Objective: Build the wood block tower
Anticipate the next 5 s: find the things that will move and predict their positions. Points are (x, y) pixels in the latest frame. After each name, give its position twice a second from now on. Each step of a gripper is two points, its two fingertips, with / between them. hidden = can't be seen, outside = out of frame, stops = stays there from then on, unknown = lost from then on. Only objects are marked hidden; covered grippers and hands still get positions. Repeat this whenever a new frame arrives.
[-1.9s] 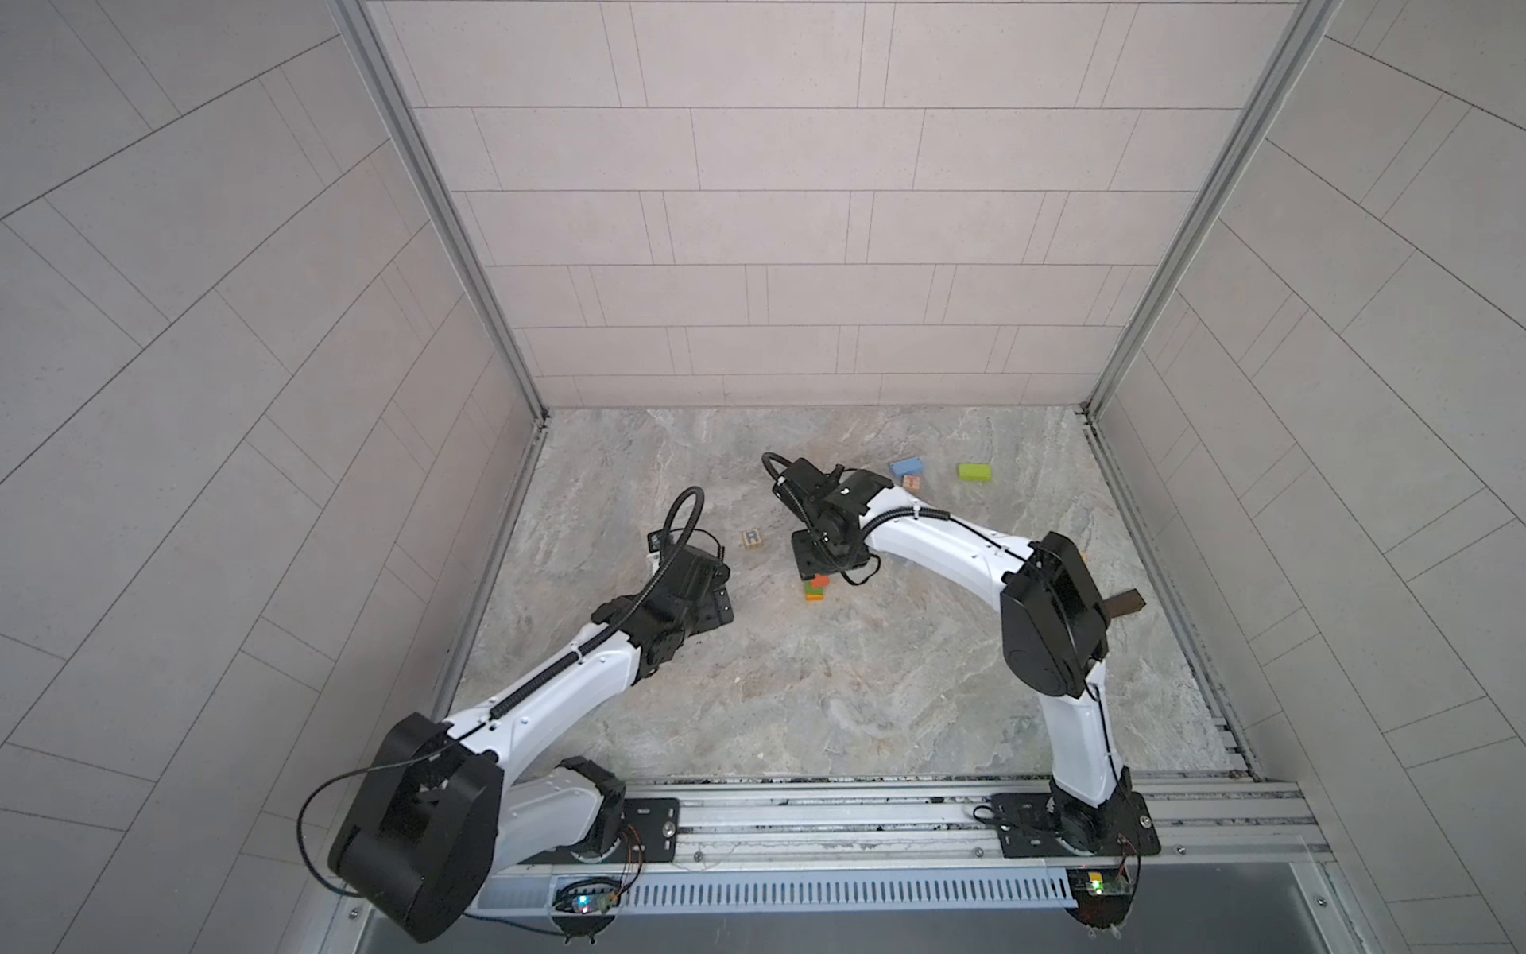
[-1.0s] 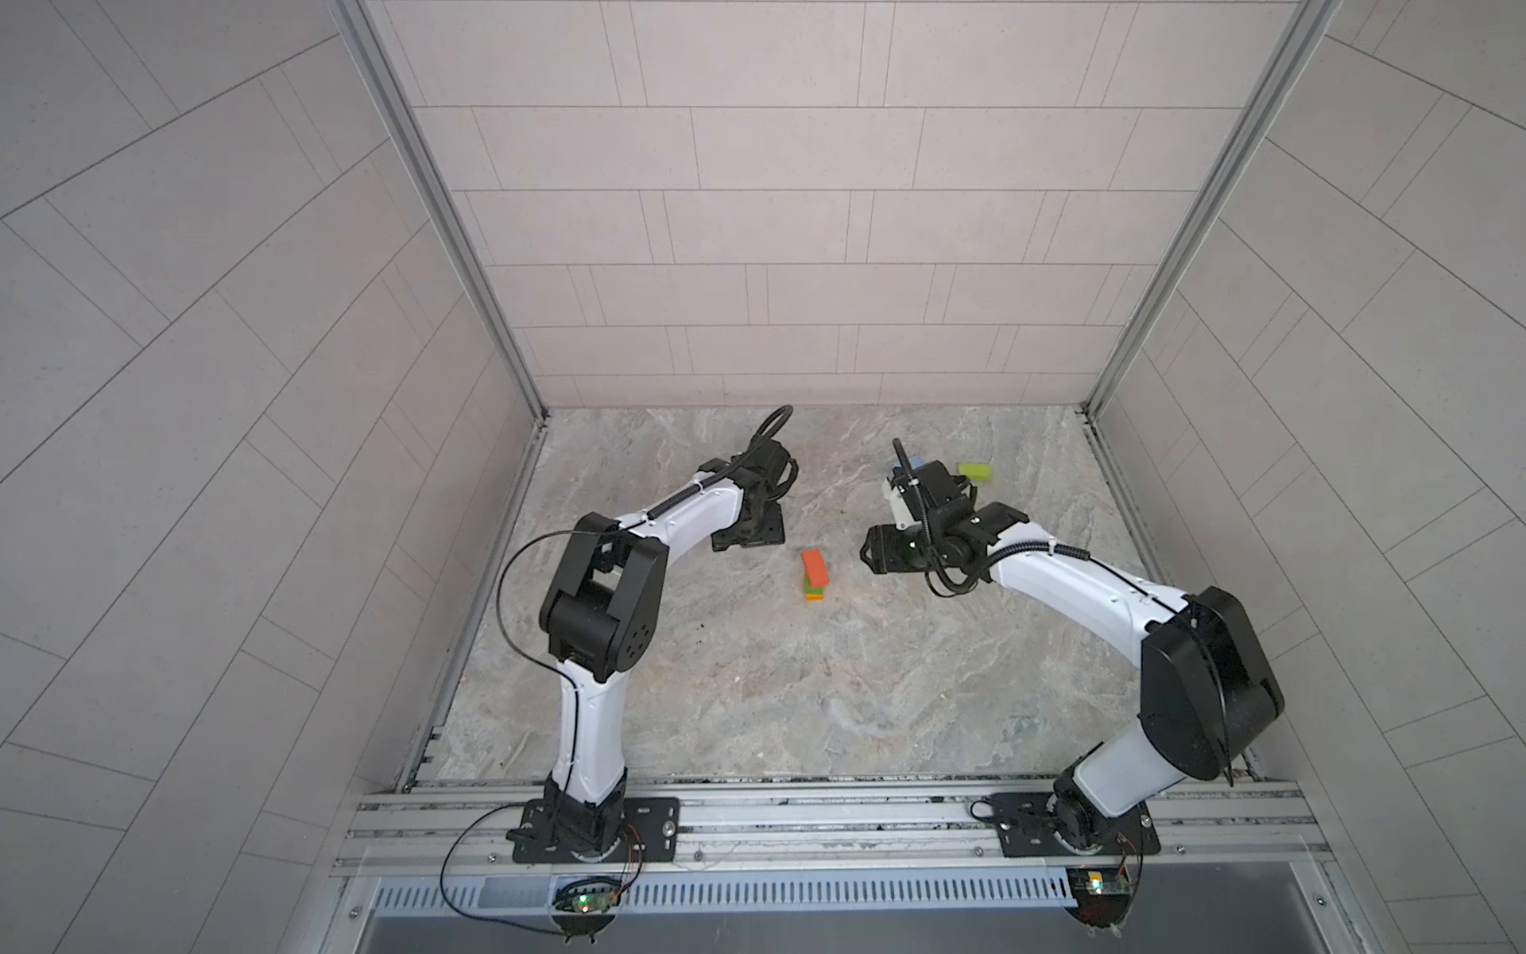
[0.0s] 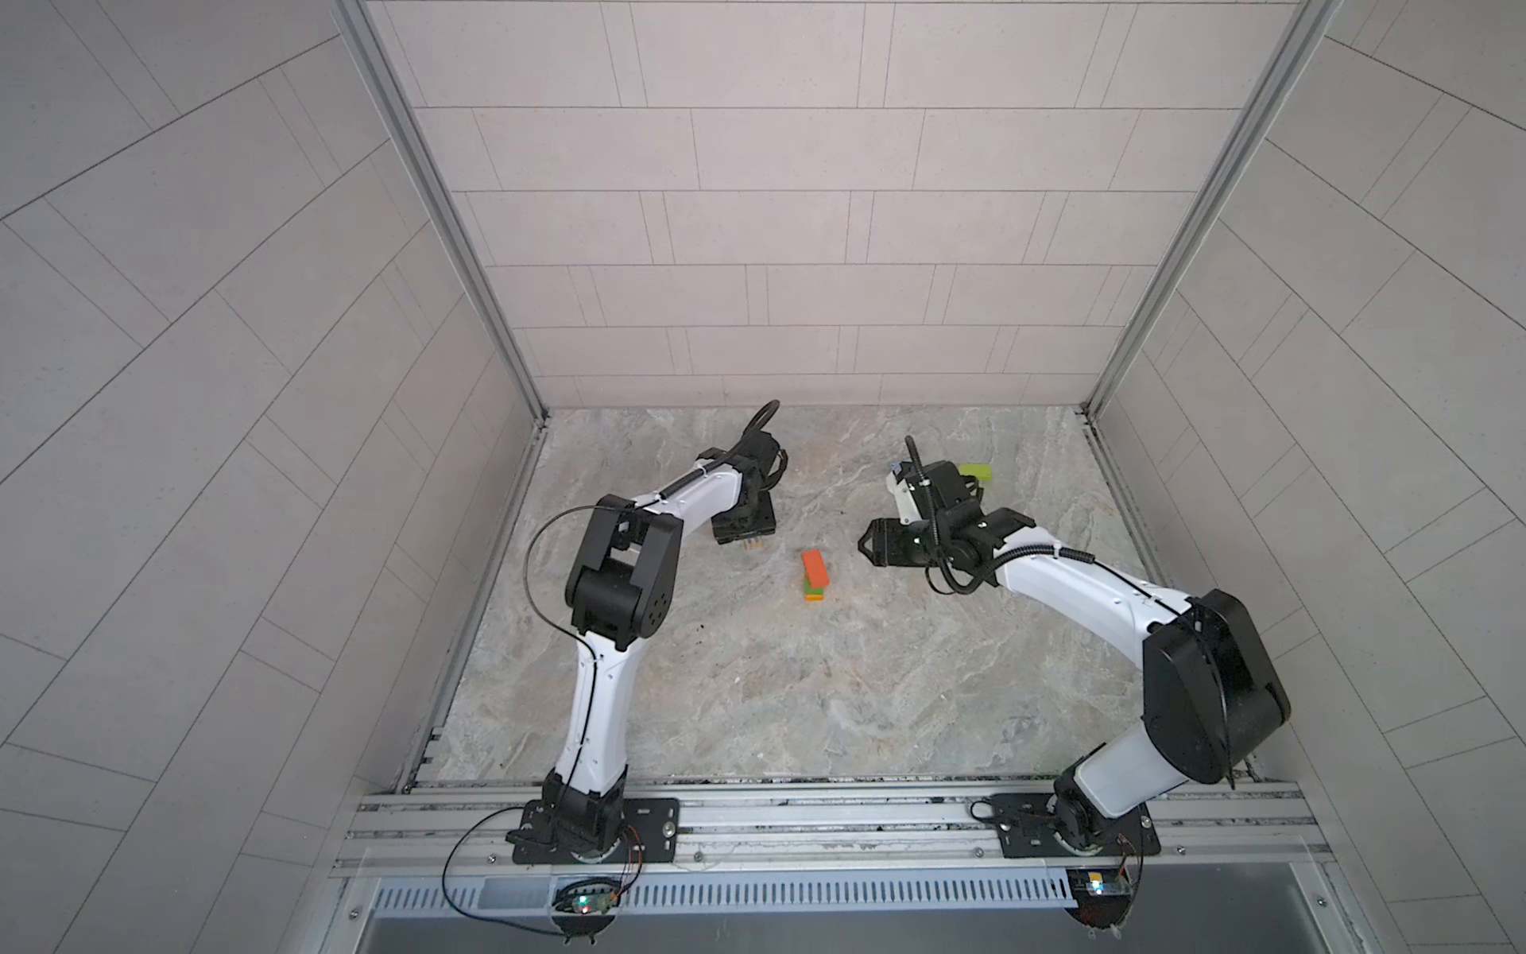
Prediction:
small patterned wooden cube: (751, 539) (751, 539) (754, 520) (763, 496) hidden hidden hidden hidden (782, 506) hidden hidden
left gripper: (739, 539)/(763, 537) (744, 541)/(758, 537) (746, 518)/(761, 513) (755, 494)/(764, 487) (752, 494)/(759, 487) (747, 494)/(754, 487) (746, 494)/(754, 487) (744, 498)/(754, 482) (730, 513)/(744, 494) (715, 596)/(730, 580) (715, 610)/(729, 594)
right gripper: (863, 558)/(861, 539) (863, 556)/(861, 534) (858, 560)/(849, 544) (802, 541)/(792, 520) (767, 525)/(760, 506) (755, 513)/(748, 498) (752, 505)/(748, 492) (749, 498)/(751, 491) (780, 510)/(780, 501) (820, 515)/(825, 506) (840, 536)/(847, 528)

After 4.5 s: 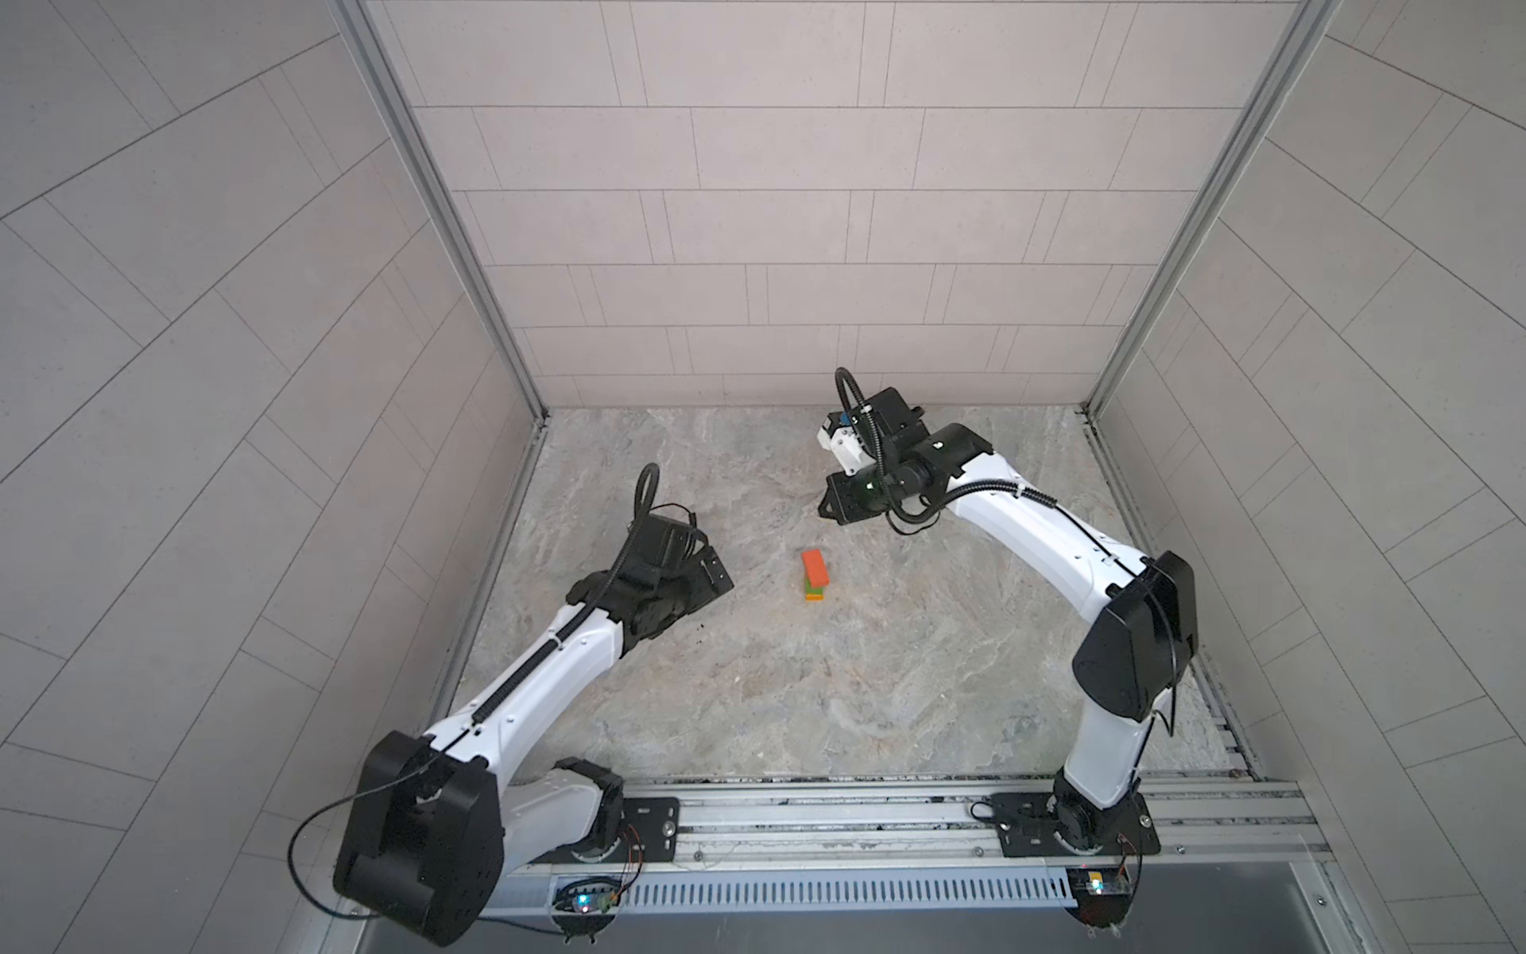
left gripper: (715, 596)/(730, 580) (715, 610)/(729, 594) (714, 624)/(728, 609) (713, 634)/(727, 620) (714, 630)/(728, 616) (717, 608)/(731, 594) (725, 582)/(740, 568) (731, 579)/(743, 565) (734, 577)/(746, 563) (734, 577)/(746, 563) (743, 562)/(754, 546)
right gripper: (820, 515)/(825, 506) (840, 536)/(847, 528) (859, 558)/(869, 550) (875, 576)/(888, 568) (875, 570)/(892, 561) (889, 524)/(908, 519) (899, 487)/(920, 486) (897, 481)/(923, 481) (901, 484)/(920, 484) (904, 484)/(918, 484) (887, 492)/(896, 488)

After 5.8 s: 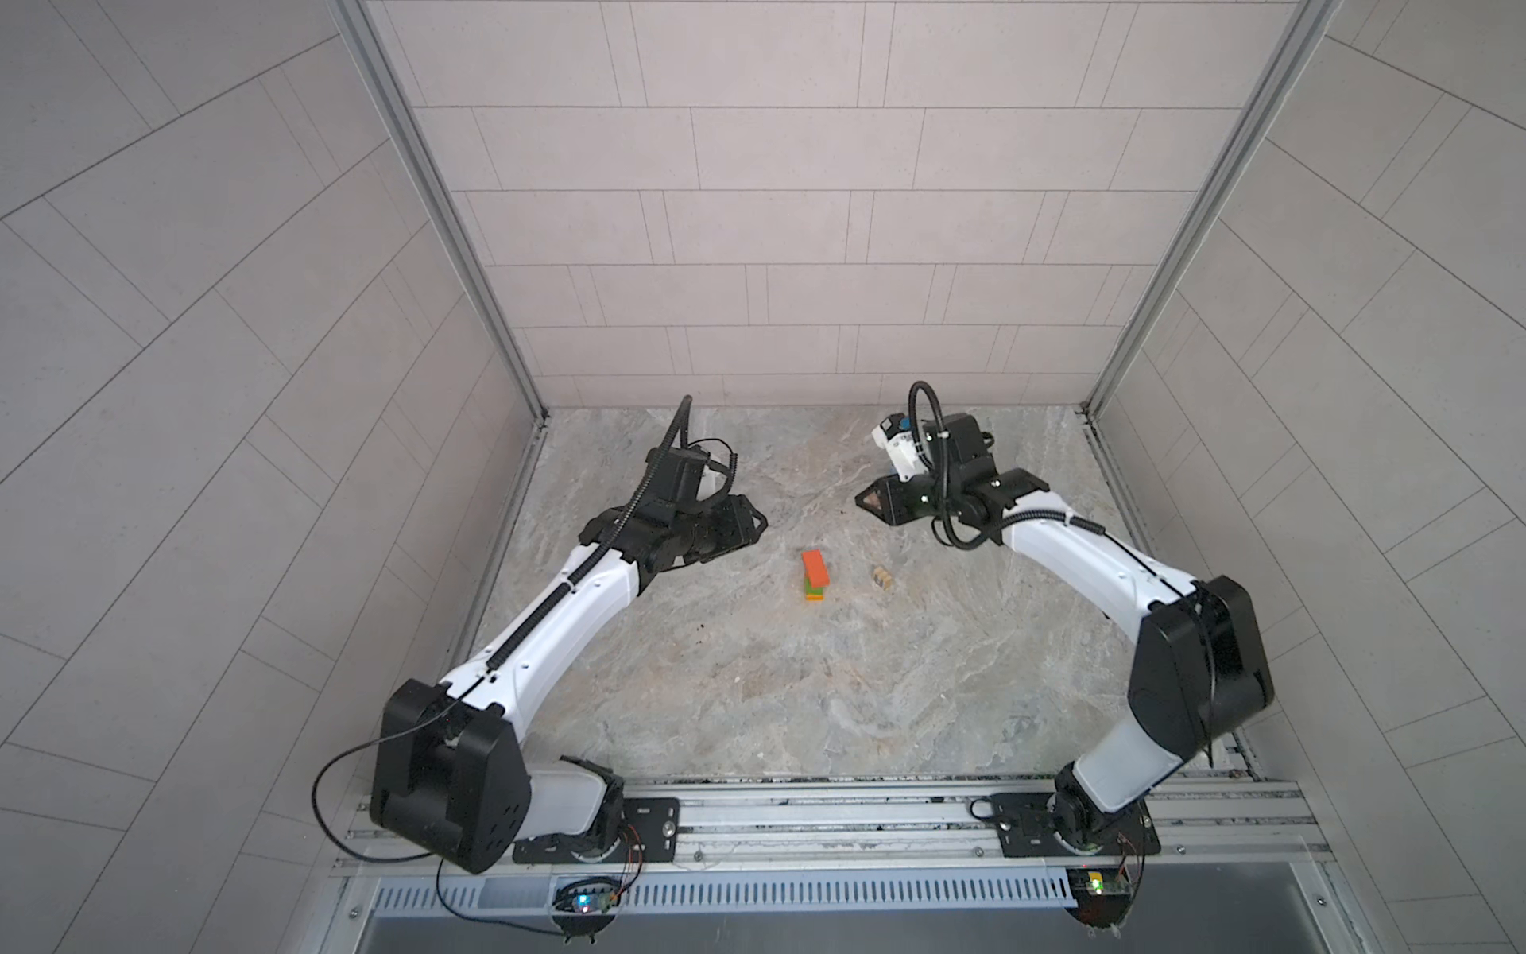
small pink-marked wooden cube: (863, 501) (841, 525) (819, 549) (811, 558) (811, 558) (811, 558) (808, 554) (800, 546) (792, 539) hidden hidden
left gripper: (756, 539)/(765, 520) (774, 542)/(785, 525) (792, 545)/(805, 530) (800, 550)/(814, 536) (803, 556)/(815, 544) (806, 563)/(815, 551) (803, 557)/(812, 546) (794, 548)/(805, 539) (793, 545)/(805, 538) (806, 555)/(818, 548) (803, 557)/(815, 550)
right gripper: (861, 506)/(861, 494) (839, 530)/(842, 518) (817, 555)/(823, 541) (808, 565)/(815, 551) (808, 565)/(815, 551) (808, 565)/(815, 551) (808, 570)/(823, 546) (829, 564)/(847, 540) (866, 548)/(883, 532) stops

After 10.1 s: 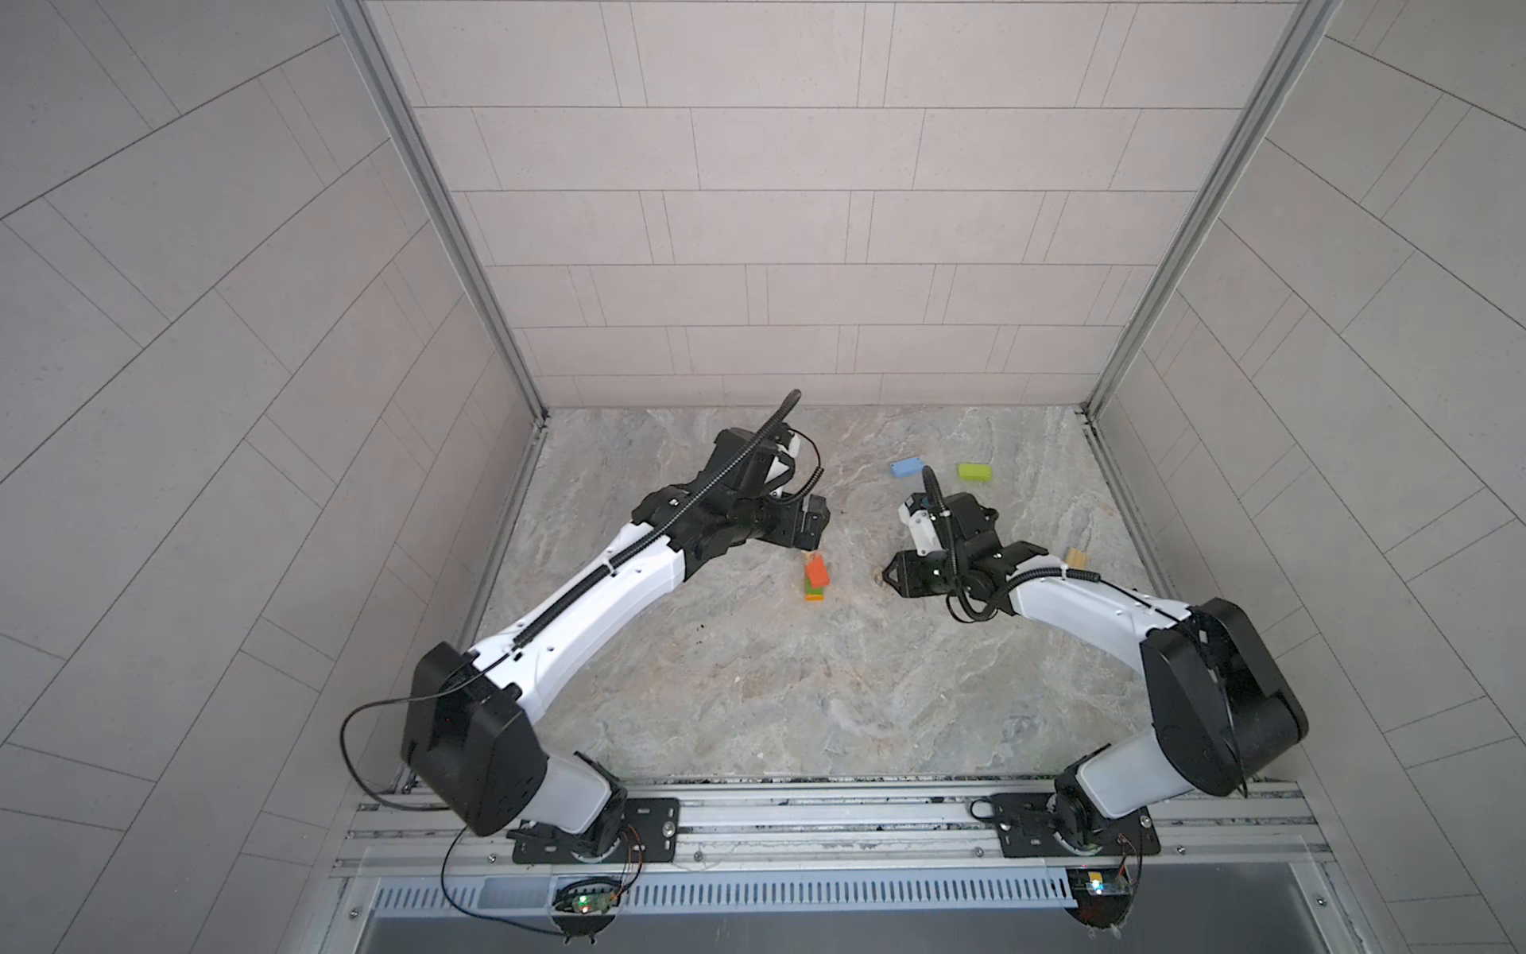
left gripper: (813, 546)/(825, 515) (794, 580)/(801, 549) (792, 591)/(798, 560) (790, 599)/(795, 568) (782, 605)/(787, 574) (773, 611)/(778, 580) (767, 616)/(770, 585) stops
right gripper: (885, 580)/(889, 563) (877, 591)/(882, 568) (877, 588)/(881, 566) (877, 584)/(881, 567) (872, 582)/(875, 568) (857, 581)/(860, 567) (840, 580)/(842, 566) (823, 580)/(825, 565) (819, 577)/(821, 562) stops

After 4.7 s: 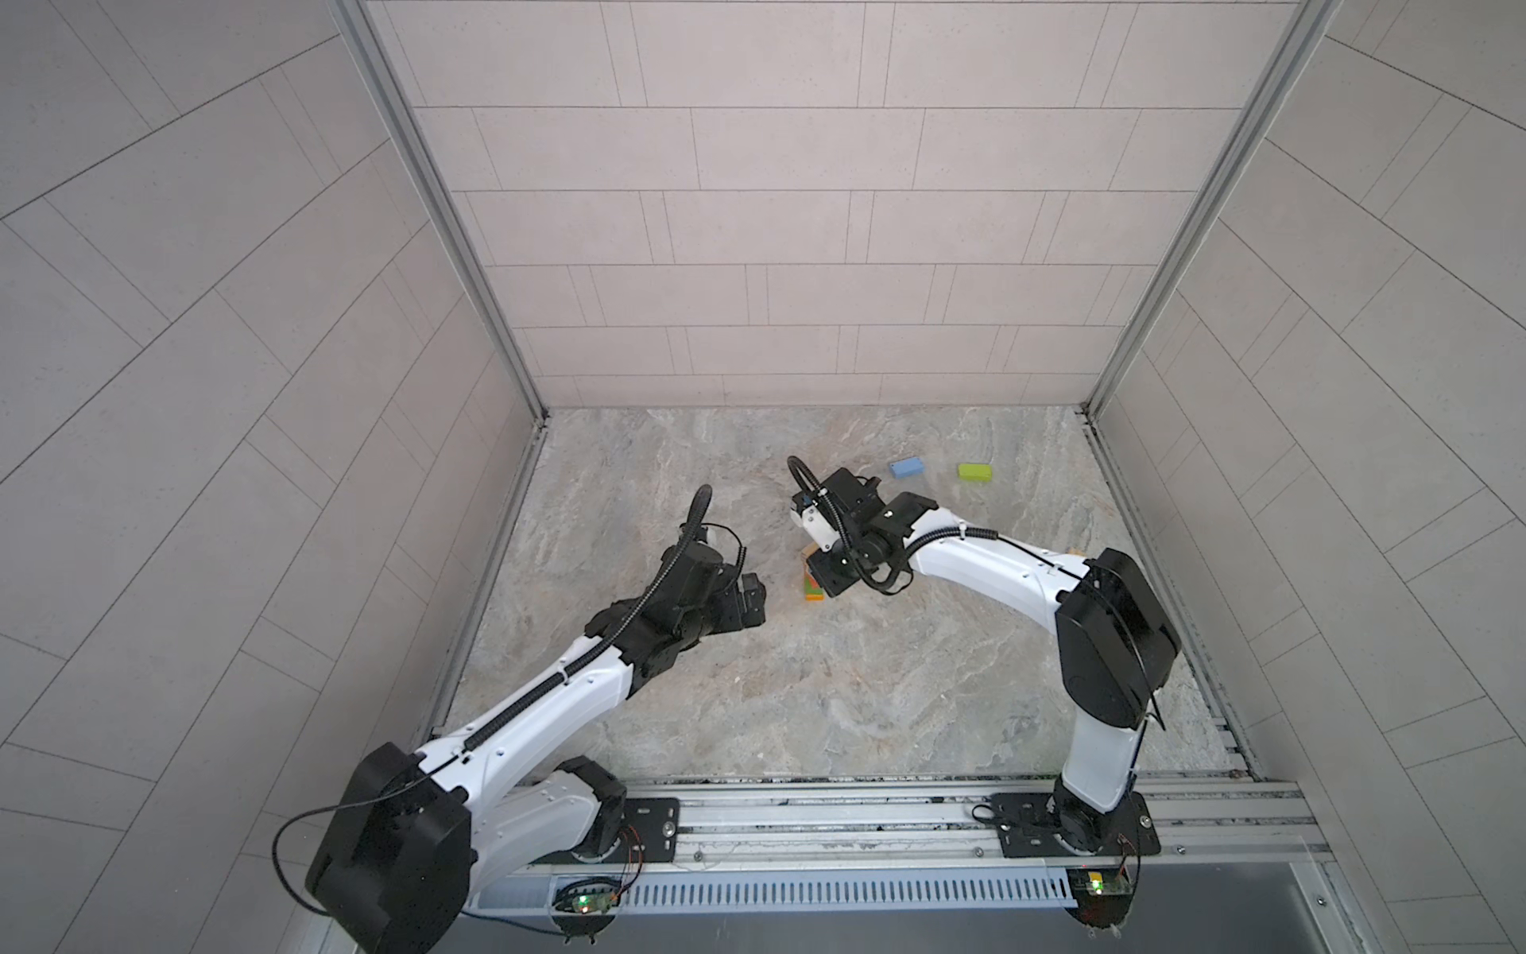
right gripper: (813, 572)/(815, 558) (811, 570)/(815, 556) (811, 570)/(815, 556) (811, 570)/(815, 556) (811, 570)/(815, 556) (813, 575)/(813, 553) (827, 583)/(820, 558) (862, 569)/(852, 543) (903, 504)/(898, 480) (891, 460)/(886, 437) (885, 460)/(882, 441)

